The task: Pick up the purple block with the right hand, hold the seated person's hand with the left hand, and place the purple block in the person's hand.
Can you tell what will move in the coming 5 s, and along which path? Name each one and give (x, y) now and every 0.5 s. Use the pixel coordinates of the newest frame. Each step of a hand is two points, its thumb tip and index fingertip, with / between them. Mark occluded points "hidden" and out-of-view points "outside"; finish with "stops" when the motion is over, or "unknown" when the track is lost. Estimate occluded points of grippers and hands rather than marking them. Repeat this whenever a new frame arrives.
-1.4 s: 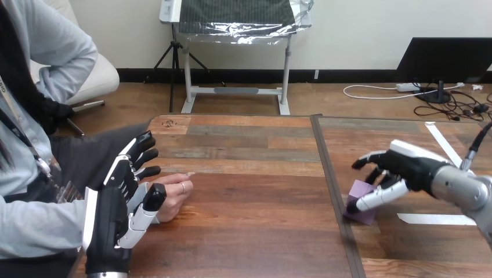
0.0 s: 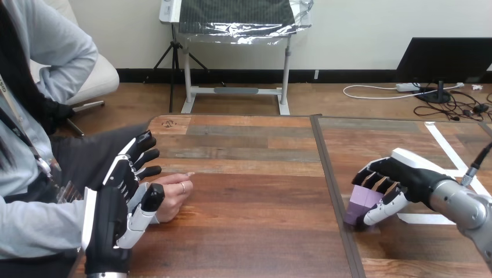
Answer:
purple block: (363, 206) (363, 201) (363, 197) (363, 193) (358, 179) (348, 164) (330, 146) (324, 133) (321, 124) stops
left robot hand: (158, 188)/(149, 133) (156, 188)/(148, 133) (155, 188)/(148, 133) (154, 187)/(147, 133) (158, 187)/(145, 132) (173, 188)/(140, 125) (172, 196)/(119, 116) (160, 203)/(115, 120) (145, 209)/(112, 129) (135, 226)/(118, 149) (139, 237)/(129, 167)
right robot hand: (359, 223)/(354, 183) (359, 218)/(357, 179) (358, 213)/(361, 176) (358, 208)/(364, 172) (350, 193)/(360, 159) (342, 178)/(353, 144) (323, 161)/(337, 126) (317, 148)/(333, 113) (314, 140)/(332, 104) stops
person's hand: (194, 174)/(187, 192) (194, 174)/(187, 192) (194, 174)/(187, 192) (194, 174)/(187, 192) (194, 174)/(187, 192) (194, 176)/(188, 193) (197, 184)/(191, 200) (204, 192)/(194, 206) (208, 197)/(197, 209) stops

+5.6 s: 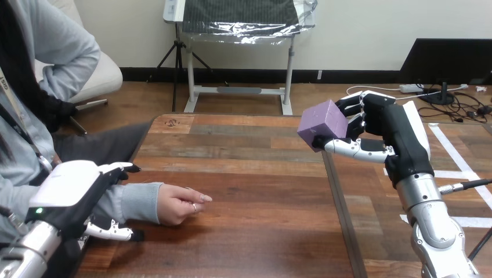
purple block: (322, 125) (319, 125) (315, 124) (314, 127) (314, 127) (314, 128) (312, 128) (310, 128) (310, 129) (309, 132) (308, 144)
left robot hand: (142, 235)/(139, 169) (137, 233)/(139, 171) (132, 232)/(139, 172) (131, 230)/(139, 174) (132, 226)/(141, 178) (136, 223)/(144, 182) (141, 222)/(145, 184) (143, 222)/(147, 183) (148, 223)/(150, 182) (151, 223)/(154, 183) (155, 225)/(156, 184)
right robot hand: (315, 142)/(335, 104) (312, 142)/(332, 103) (309, 141)/(328, 102) (308, 144)/(327, 105) (309, 144)/(327, 105) (308, 144)/(327, 106) (306, 144)/(325, 106) (304, 145)/(323, 106) (304, 145)/(323, 107) (304, 148)/(322, 110) (303, 160)/(320, 123)
person's hand: (211, 199)/(199, 210) (212, 200)/(200, 211) (214, 202)/(201, 213) (214, 202)/(201, 213) (214, 202)/(201, 213) (215, 202)/(202, 213) (215, 202)/(202, 212) (216, 201)/(203, 212) (217, 200)/(204, 211) (218, 199)/(207, 211) (220, 192)/(213, 209)

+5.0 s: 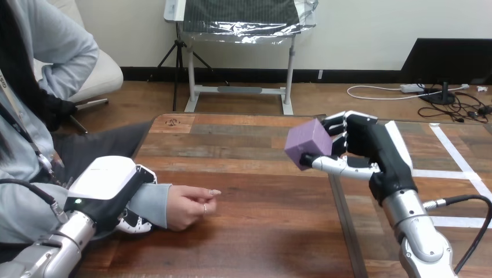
purple block: (308, 144) (304, 155) (298, 164) (287, 169) (271, 175) (256, 182) (247, 191) (239, 200) (237, 205) stops
left robot hand: (155, 225)/(156, 184) (159, 228)/(161, 184) (165, 229)/(166, 182) (170, 227)/(171, 180) (176, 226)/(177, 179) (180, 225)/(182, 177) (183, 223)/(184, 176) (184, 223)/(186, 177) (183, 227)/(185, 181) (183, 227)/(184, 181) (183, 223)/(186, 175)
right robot hand: (303, 160)/(320, 123) (299, 170)/(316, 134) (293, 178)/(309, 143) (282, 184)/(297, 148) (267, 190)/(282, 154) (253, 197)/(266, 160) (244, 205)/(256, 167) (236, 214)/(248, 174) (234, 221)/(246, 180) (233, 222)/(245, 180) (232, 222)/(241, 177)
person's hand: (220, 192)/(213, 209) (221, 182)/(237, 220) (224, 173)/(248, 234) (227, 170)/(256, 235) (233, 171)/(260, 236) (235, 170)/(259, 236) (238, 173)/(259, 239) (241, 176)/(258, 243) (241, 181)/(256, 248) (240, 181)/(253, 251) (240, 178)/(250, 253)

